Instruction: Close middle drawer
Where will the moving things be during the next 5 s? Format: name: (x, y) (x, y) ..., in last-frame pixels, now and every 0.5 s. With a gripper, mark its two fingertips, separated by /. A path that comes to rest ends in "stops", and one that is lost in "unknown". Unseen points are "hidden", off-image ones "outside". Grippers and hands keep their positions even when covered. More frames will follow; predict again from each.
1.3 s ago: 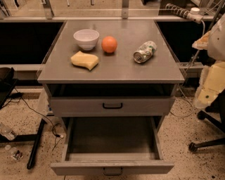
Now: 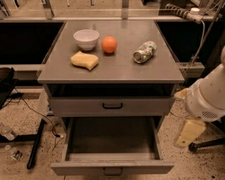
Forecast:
robot gripper: (175, 95)/(179, 145) (168, 126)/(170, 148) (164, 139)/(165, 148) (157, 147)/(159, 151) (147, 156)/(149, 161) (148, 156)/(149, 161) (146, 160)/(148, 164) (144, 166)/(146, 170) (143, 173)/(144, 176) (143, 174)/(144, 178) (141, 173)/(143, 177)

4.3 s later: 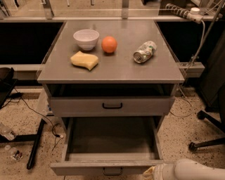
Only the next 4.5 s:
grey drawer with black handle: (112, 145) (112, 145) (112, 145) (112, 143) (112, 139) (112, 133) (112, 128) (112, 124) stops
robot gripper: (143, 174)/(144, 178) (142, 173)/(143, 177) (140, 172)/(142, 176) (141, 169)/(143, 177) (143, 161)/(147, 179) (139, 150)/(141, 167) (136, 138)/(135, 155) (133, 130)/(132, 149) (134, 130)/(133, 152) (137, 127)/(135, 157)

